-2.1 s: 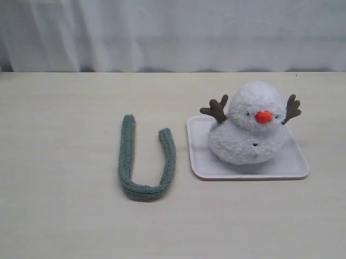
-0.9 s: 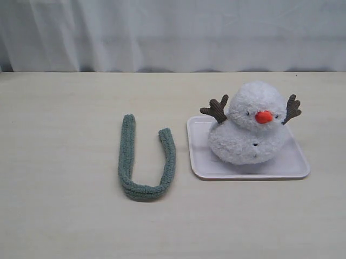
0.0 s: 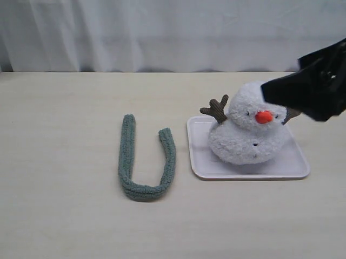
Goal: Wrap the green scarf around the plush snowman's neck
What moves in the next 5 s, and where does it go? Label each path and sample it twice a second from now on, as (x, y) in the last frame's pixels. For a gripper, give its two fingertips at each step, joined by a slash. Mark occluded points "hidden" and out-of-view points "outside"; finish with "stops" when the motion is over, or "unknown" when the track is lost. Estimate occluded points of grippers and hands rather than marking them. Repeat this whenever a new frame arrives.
green scarf: (145, 161) (145, 161) (145, 161) (145, 161) (173, 141) (202, 120) (278, 103) (258, 126) (252, 116) (239, 123) (245, 124)
robot's right gripper: (269, 88)/(305, 66) (168, 200)/(186, 150) (137, 211)/(152, 170) (136, 218)/(145, 181) (140, 192)/(141, 189) (149, 125)/(150, 122) (279, 62)/(280, 58) (259, 86)/(260, 83) (253, 87)/(253, 84) (241, 86)/(241, 83) (259, 81)/(259, 78)

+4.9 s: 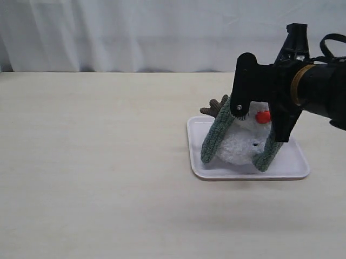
green scarf: (245, 125) (246, 121) (247, 118) (249, 114) (247, 117) stops
robot's right gripper: (261, 82)/(261, 79) (273, 65)/(274, 63) (268, 68)/(269, 65) (258, 67)/(259, 65) (266, 74)/(267, 72) (256, 84)/(269, 65) (270, 83)/(298, 54) (279, 53)/(318, 36) (278, 109)/(313, 103) (280, 112)/(311, 106) (287, 111)/(303, 107)

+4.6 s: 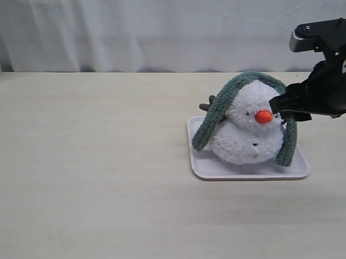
green scarf: (246, 115) (246, 115) (246, 115) (246, 115) (246, 115) (247, 114) (250, 111) (251, 116) (253, 125) stops
robot's left gripper: outside outside outside (150, 86)/(150, 86) (206, 75)/(216, 93) (226, 80)/(238, 95) (236, 92)/(237, 92) (239, 90)/(239, 90) (225, 103)/(226, 103) (225, 107)/(225, 107) (228, 110)/(228, 110)
robot's right gripper: (280, 112)/(311, 106) (287, 110)/(303, 107) (278, 88)/(280, 88) (264, 74)/(266, 73) (259, 86)/(261, 85) (260, 89)/(262, 88) (260, 89)/(262, 88) (261, 90)/(263, 89) (261, 90)/(263, 89) (255, 90)/(257, 89) (254, 95)/(256, 94)

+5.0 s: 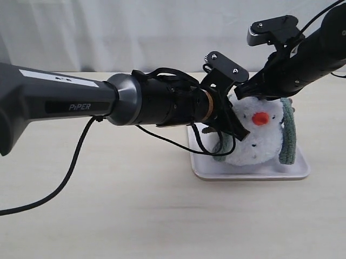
robot's left gripper: (228, 110)/(228, 110) (209, 98)/(231, 117) (182, 84)/(205, 106) (186, 119)/(199, 147) (216, 140)/(232, 156) (213, 138)/(237, 150) (208, 144)/(226, 153) (227, 147)/(227, 147) (248, 140)/(249, 140) (247, 153)/(247, 153) (231, 171)/(231, 172)

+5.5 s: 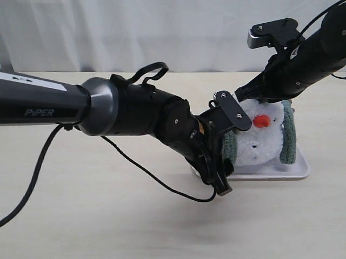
green scarf: (257, 129) (257, 128) (257, 128) (257, 128) (261, 129) (253, 127) (248, 125) stops
robot's left gripper: (215, 146)/(229, 174) (189, 121)/(201, 150) (216, 114)/(216, 114) (221, 114)/(221, 114) (231, 124)/(231, 124) (198, 127)/(198, 127) (194, 116)/(194, 116) (173, 100)/(173, 100) (174, 100)/(174, 100) (201, 124)/(201, 124) (182, 59)/(182, 59)
robot's right gripper: (255, 99)/(257, 99) (255, 99)/(257, 99) (256, 97)/(258, 97) (256, 97)/(258, 96) (254, 98)/(256, 97) (253, 96)/(255, 96) (230, 99)/(232, 98) (214, 115)/(216, 114) (232, 126)/(234, 125) (253, 89)/(255, 88) (273, 79)/(285, 77)

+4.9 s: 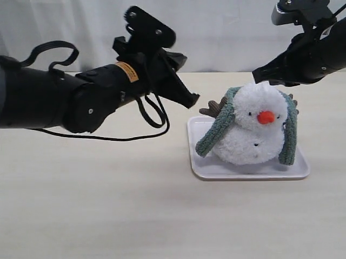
green scarf: (248, 124) (248, 124) (247, 124) (248, 127) (245, 134) (245, 134) (245, 134) (245, 134) (247, 135) (251, 138) (253, 140)
robot's left gripper: (186, 59)/(186, 59) (197, 102)/(197, 102) (196, 107)/(196, 107) (195, 107)/(195, 107) (195, 108)/(195, 108) (202, 128)/(202, 128) (209, 123)/(223, 151) (216, 134)/(221, 142) (207, 132)/(221, 154) (214, 146)/(215, 147) (233, 163)/(233, 163)
robot's right gripper: (269, 79)/(274, 78) (294, 97)/(314, 94) (279, 126)/(302, 116) (286, 139)/(288, 138) (273, 151)/(274, 150) (272, 151)/(273, 149) stops

